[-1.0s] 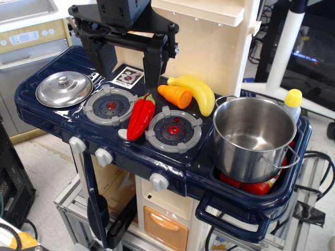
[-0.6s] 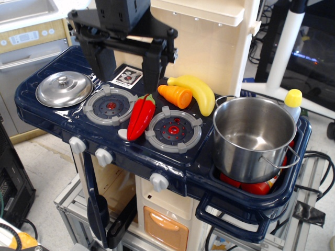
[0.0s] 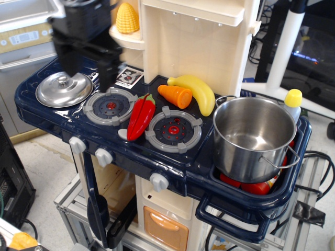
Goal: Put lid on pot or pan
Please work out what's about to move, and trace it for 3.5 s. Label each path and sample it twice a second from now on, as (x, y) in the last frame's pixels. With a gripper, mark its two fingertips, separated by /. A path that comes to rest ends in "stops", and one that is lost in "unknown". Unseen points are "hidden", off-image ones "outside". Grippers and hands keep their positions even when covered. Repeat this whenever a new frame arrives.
silver pot lid: (64, 89) (64, 89) (64, 89) (63, 87) (60, 90) (105, 65) (182, 80) (243, 107)
black gripper: (71, 76)/(105, 91) (50, 70)/(72, 84) (52, 75)/(66, 85) (59, 78)/(66, 84) (58, 82)/(63, 87) (101, 56)/(110, 59) (175, 67)/(188, 69) (233, 93)/(251, 96)

